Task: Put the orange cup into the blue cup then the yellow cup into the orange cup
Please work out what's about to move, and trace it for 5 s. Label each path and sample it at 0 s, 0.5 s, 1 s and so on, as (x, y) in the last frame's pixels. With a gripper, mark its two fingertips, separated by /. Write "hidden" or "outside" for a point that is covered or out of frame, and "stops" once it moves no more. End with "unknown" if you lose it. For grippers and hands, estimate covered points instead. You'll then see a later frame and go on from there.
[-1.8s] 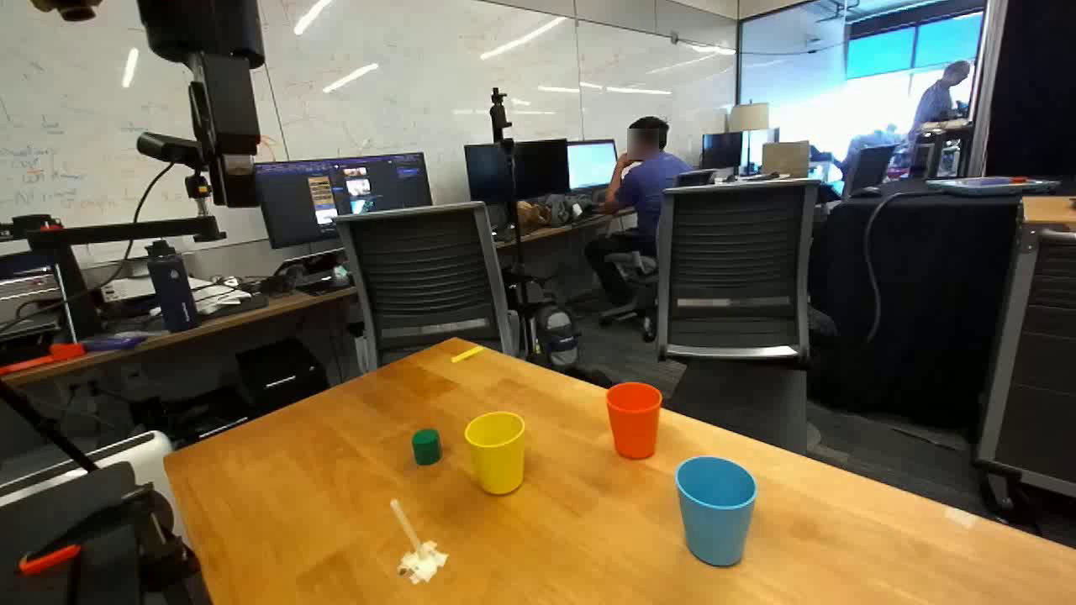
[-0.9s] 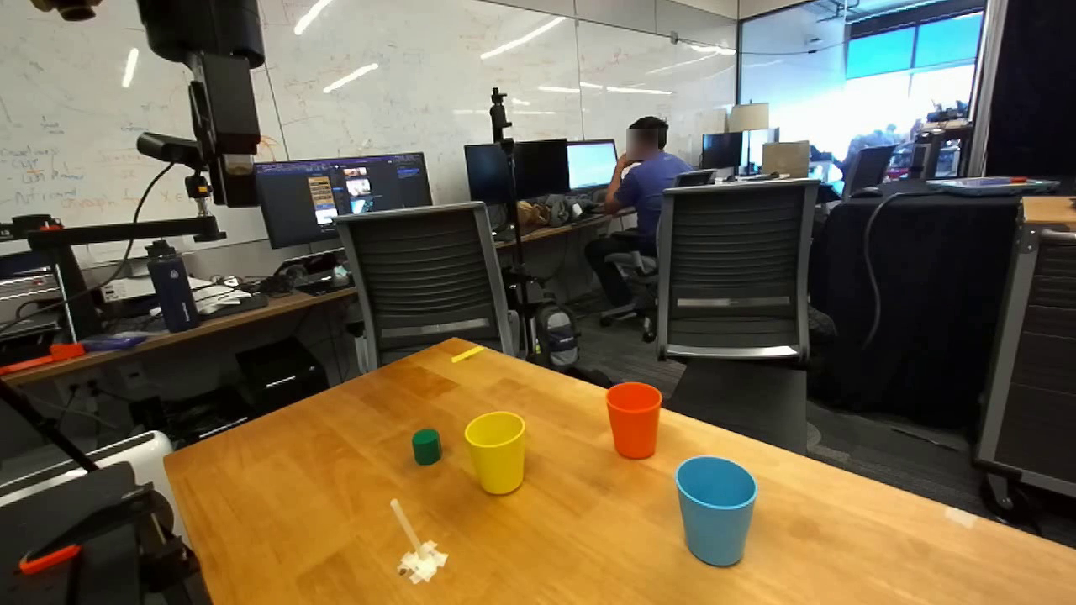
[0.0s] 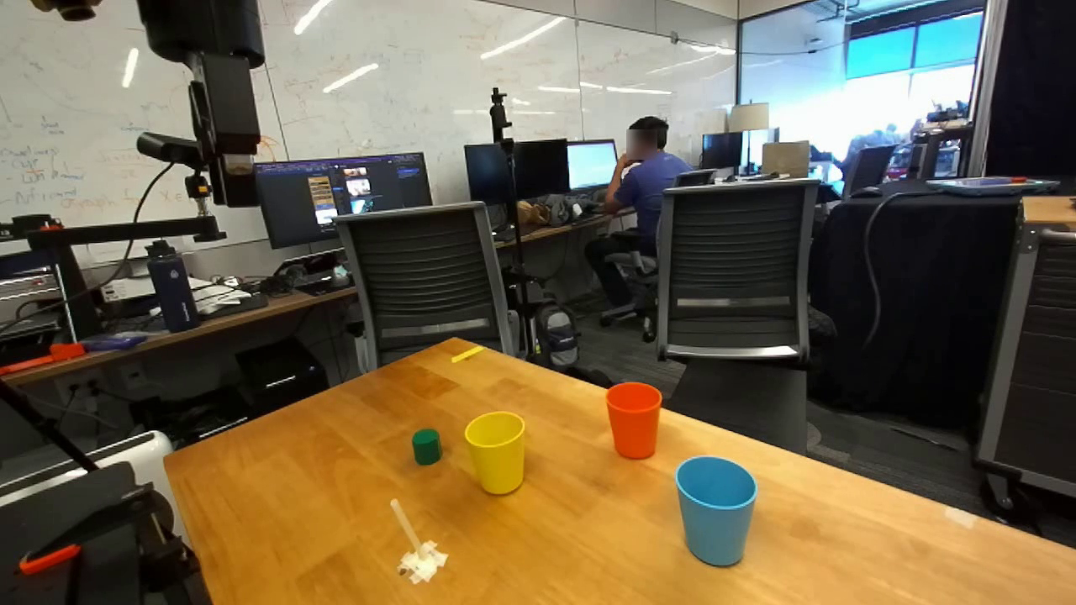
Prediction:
gripper: (246, 205)/(231, 205) (246, 205)/(231, 205) (245, 209)/(230, 208) (245, 210)/(232, 208) (261, 204)/(251, 202) (296, 209)/(291, 205) (397, 205)/(385, 202) (524, 184)/(495, 187) (591, 228)/(554, 228) (596, 249)/(561, 249) (597, 251)/(561, 250)

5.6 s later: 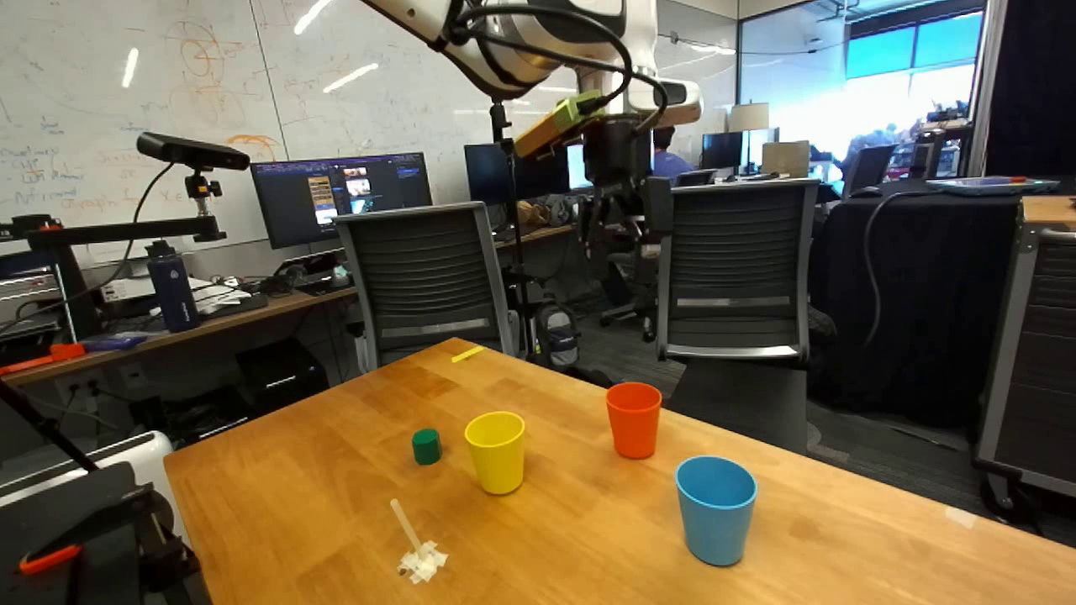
orange cup: (634, 420) (634, 420) (634, 420) (634, 420) (634, 420) (634, 420) (633, 419) (632, 415) (638, 403) (667, 349) (700, 338)
gripper: (647, 282)/(603, 281) (650, 331)/(605, 327) (625, 365)/(584, 360) (615, 382)/(575, 378) (639, 386)/(598, 382) (639, 402)/(597, 398) (625, 421)/(589, 417) (618, 424)/(606, 423) (625, 414)/(623, 414) (654, 351)/(652, 351) (700, 343)/(698, 343)

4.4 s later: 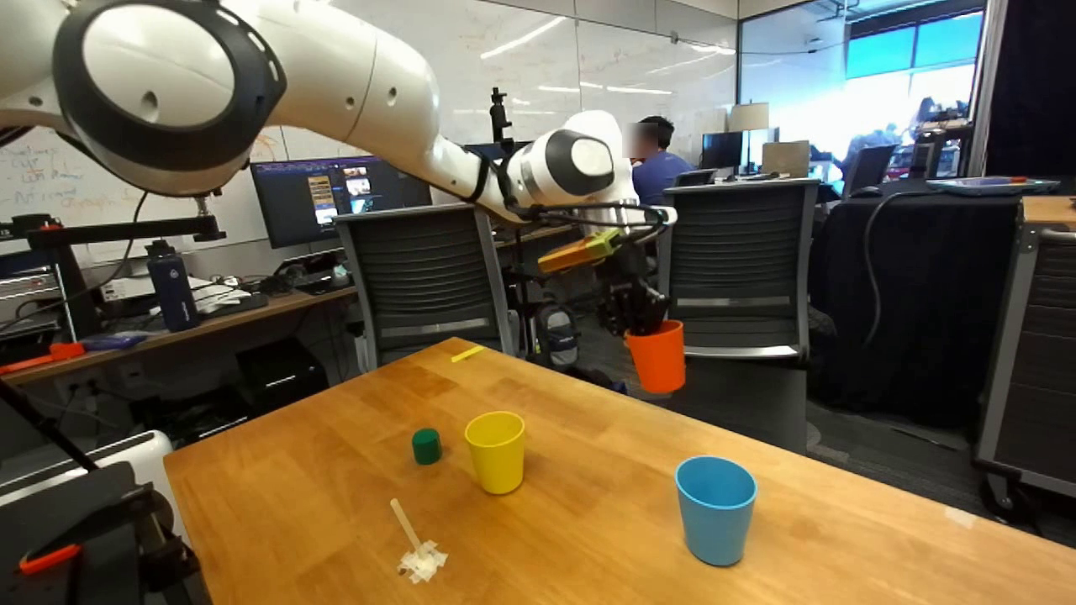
orange cup: (656, 356) (706, 326) (677, 384) (658, 433) (667, 448) (684, 433) (699, 410) (711, 413) (717, 429) (717, 443) (718, 472)
gripper: (645, 365)/(643, 365) (698, 334)/(695, 334) (669, 390)/(667, 389) (638, 442)/(635, 442) (651, 454)/(649, 453) (667, 442)/(664, 441) (685, 414)/(683, 414) (698, 411)/(695, 410) (703, 436)/(700, 435) (701, 450)/(699, 449) (703, 450)/(698, 449)

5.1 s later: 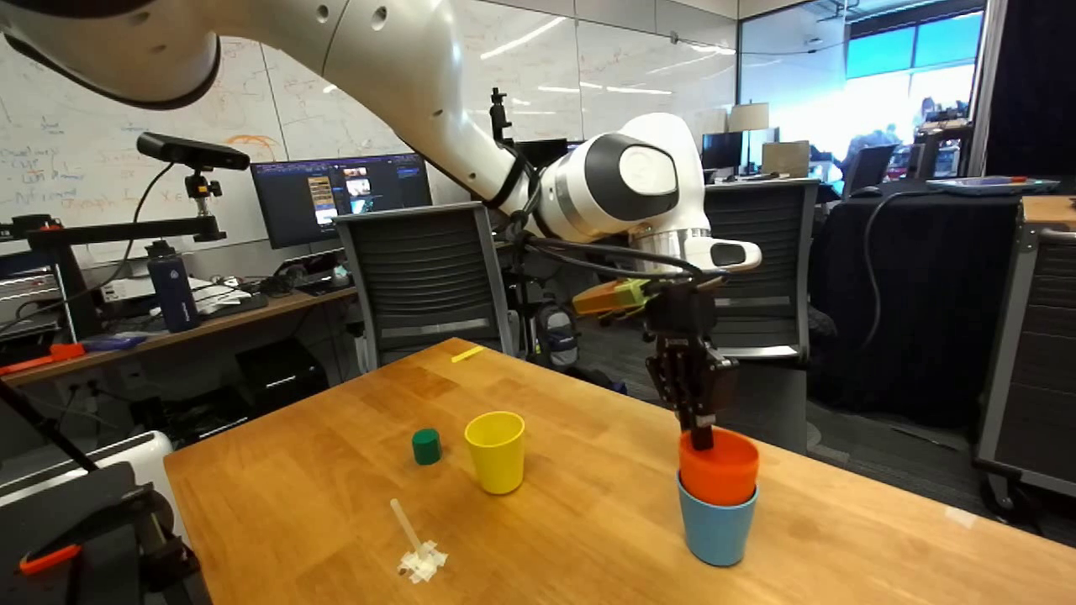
gripper: (705, 450)/(697, 447) (721, 446)/(682, 434) (694, 390)/(647, 381) (632, 355)/(590, 351) (599, 381)/(555, 383) (570, 389)/(524, 399) (563, 369)/(516, 382) (553, 385)/(503, 401) (562, 392)/(507, 413) (535, 405)/(476, 415) (553, 411)/(490, 418)

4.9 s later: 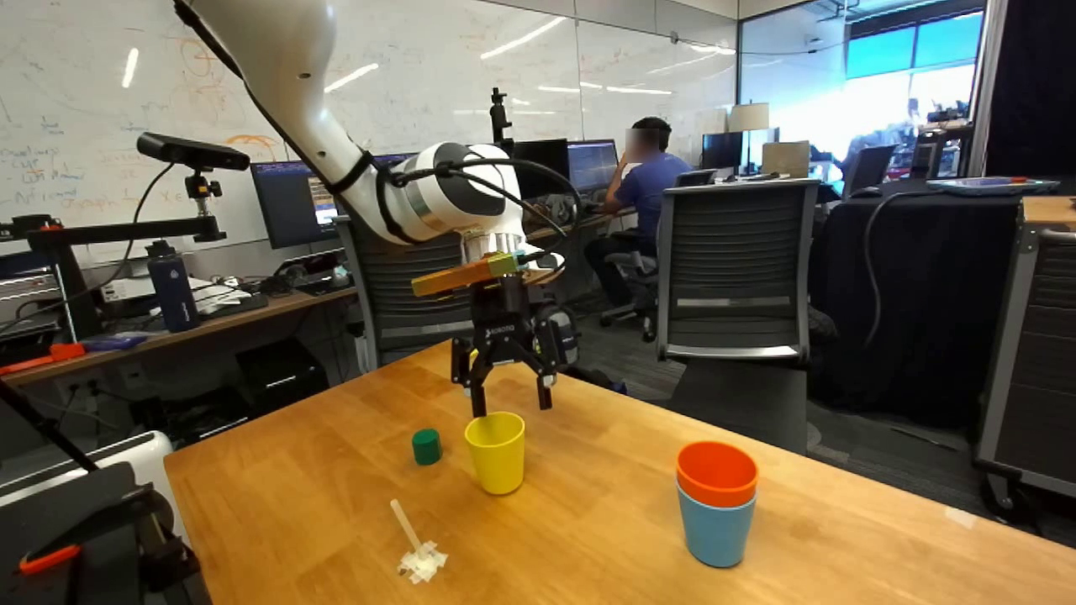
yellow cup: (496, 452) (496, 452) (496, 452) (505, 455) (514, 458) (538, 462) (564, 465) stops
gripper: (546, 408)/(484, 416) (561, 425)/(497, 431) (554, 445)/(492, 446) (555, 457)/(515, 457) (547, 463)/(540, 463) (562, 453)/(556, 453) (627, 398)/(620, 398) (663, 375)/(653, 376) (670, 360)/(620, 363) (644, 379)/(578, 381) (602, 429)/(538, 427)

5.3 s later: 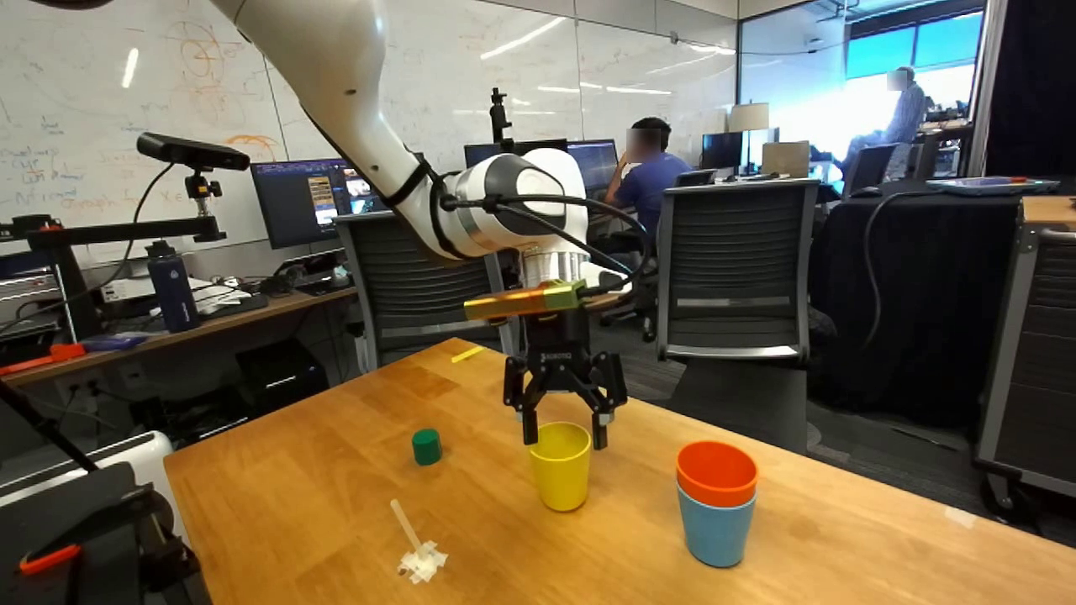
yellow cup: (560, 465) (558, 465) (557, 464) (557, 464) (557, 465) (571, 475) (577, 475) (588, 474) (614, 474) (603, 476) (595, 477)
gripper: (600, 447)/(534, 444) (606, 456)/(540, 451) (621, 441)/(555, 439) (627, 459)/(560, 455) (623, 486)/(572, 482) (607, 491)/(594, 489) (610, 488)/(604, 487) (617, 472)/(611, 471) (640, 402)/(634, 403) (655, 409)/(649, 409) (668, 408)/(637, 409)

